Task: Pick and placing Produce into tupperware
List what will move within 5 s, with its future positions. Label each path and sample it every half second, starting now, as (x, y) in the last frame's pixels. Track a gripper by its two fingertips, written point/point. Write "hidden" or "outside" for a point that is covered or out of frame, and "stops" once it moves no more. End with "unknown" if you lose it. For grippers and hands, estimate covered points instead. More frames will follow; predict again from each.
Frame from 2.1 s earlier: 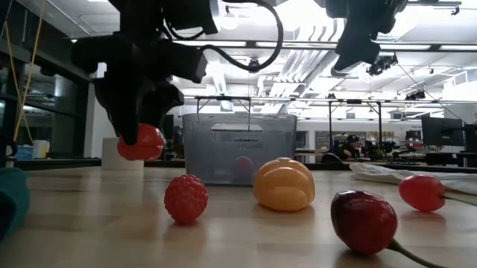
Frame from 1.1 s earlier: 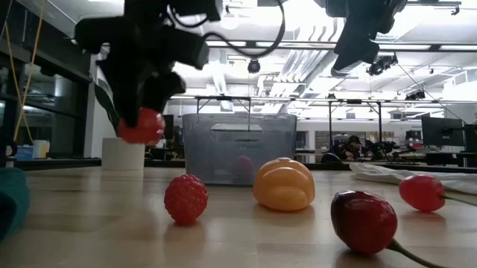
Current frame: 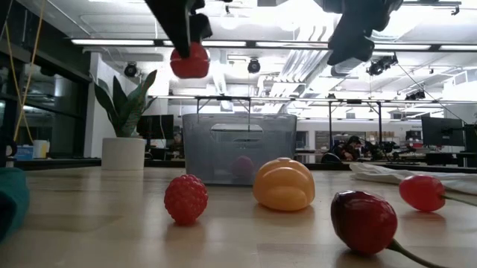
red toy tomato: (190, 60) (221, 58) (228, 67) (234, 88) (241, 113) (242, 129) (242, 135) (243, 136) (243, 151) (242, 159) (241, 159)
robot's left gripper: (197, 71)/(187, 60) (224, 67)/(222, 55) (231, 73)/(231, 64) (237, 97)/(238, 90) (242, 119)/(242, 114) (243, 133)/(244, 128) (244, 138)/(245, 135) (243, 139)/(245, 136) (243, 139)/(245, 135) (243, 139)/(245, 134) (234, 137)/(235, 132)
robot's right gripper: (330, 49)/(328, 64) (326, 45)/(325, 61) (328, 39)/(327, 56) (337, 17)/(338, 34) (342, 21)/(343, 36) (343, 22)/(344, 38) (344, 24)/(345, 39) (345, 25)/(346, 40) stops

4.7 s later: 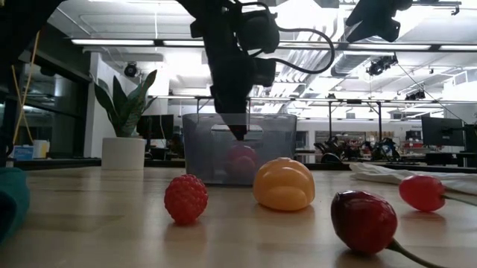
robot's left gripper: (241, 139)/(243, 134) (241, 119)/(242, 114) (239, 85)/(239, 81) (243, 46)/(243, 46) (223, 22)/(223, 22) (205, 2)/(205, 2) (169, 19)/(169, 19) (135, 30)/(135, 30) (113, 38)/(113, 37) (104, 41)/(104, 41) (95, 46)/(95, 46)
robot's right gripper: (346, 27)/(347, 42) (347, 28)/(347, 42) (347, 29)/(348, 43) (347, 29)/(348, 43) (345, 30)/(347, 44) (344, 29)/(347, 43) (332, 28)/(335, 46) (336, 20)/(341, 47) (366, 11)/(374, 41) (378, 19)/(390, 45) (396, 35)/(415, 60)

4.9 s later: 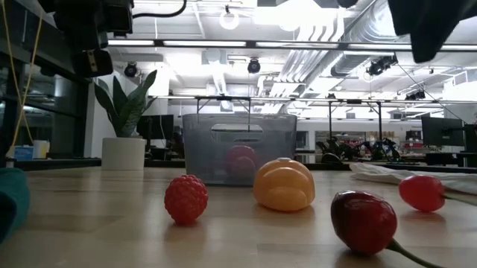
robot's left gripper: (95, 46)/(95, 46) (101, 56)/(101, 55) (99, 57)/(99, 56) (96, 50)/(95, 49) stops
robot's right gripper: (405, 37)/(422, 62) (390, 70)/(408, 89) (394, 76)/(412, 94) (409, 115)/(425, 126) (419, 179)/(434, 180) (415, 187)/(429, 184) (398, 185)/(414, 184) (405, 186)/(420, 184) (413, 192)/(427, 190) (420, 203)/(434, 198) (420, 203)/(433, 198)

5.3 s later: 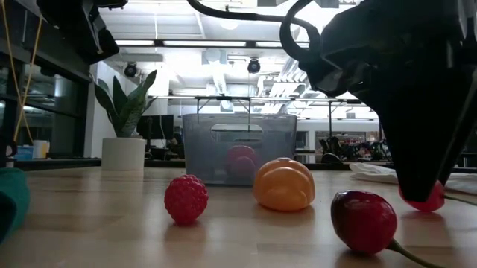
bright red cherry with stem: (423, 193) (413, 173) (403, 153) (382, 116) (326, 28) hidden hidden hidden hidden (244, 45) (236, 69)
robot's right gripper: (420, 203)/(433, 198) (421, 202)/(429, 199) (424, 201)/(432, 199) (381, 119)/(388, 122) (319, 8)/(328, 22) outside outside outside outside (242, 38)/(246, 45) (228, 69)/(232, 75)

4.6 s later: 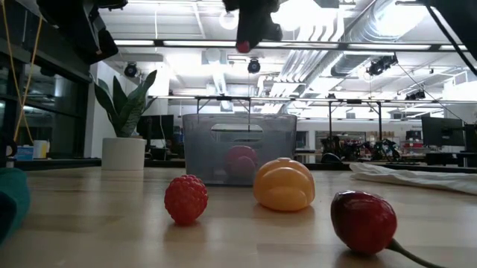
bright red cherry with stem: (244, 45) (234, 75) (233, 108) (236, 129) (234, 135) (234, 135) hidden hidden hidden hidden hidden
robot's left gripper: (93, 50)/(93, 50) (89, 47)/(89, 47) (86, 46)/(86, 46) (86, 47)/(86, 46) (86, 47)/(86, 46) (87, 47)/(86, 46) (87, 46)/(87, 46) (88, 45)/(87, 45) (96, 38)/(96, 37) (146, 41)/(145, 41) (172, 70)/(172, 70)
robot's right gripper: (240, 45)/(244, 52) (227, 75)/(231, 81) (229, 105)/(233, 109) (235, 135)/(239, 138) (231, 136)/(236, 139) (231, 136)/(236, 139) (240, 114)/(245, 118) (276, 66)/(277, 72) (285, 14)/(286, 24) (289, 30)/(294, 35) (276, 49)/(282, 51)

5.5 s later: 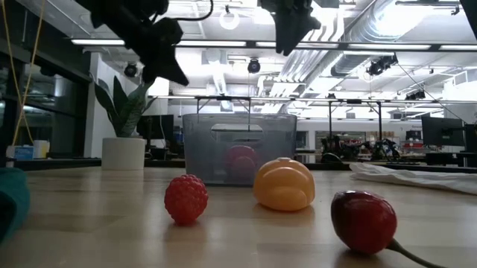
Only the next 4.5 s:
robot's left gripper: (188, 83)/(188, 83) (203, 91)/(206, 87) (201, 108)/(204, 105) (199, 126)/(202, 124) (193, 130)/(197, 128) (198, 137)/(202, 135) (196, 141)/(202, 139) (192, 155)/(198, 154) (196, 157)/(202, 156) (196, 158)/(202, 157)
robot's right gripper: (278, 55)/(285, 57) (290, 60)/(295, 61) (294, 61)/(298, 62) stops

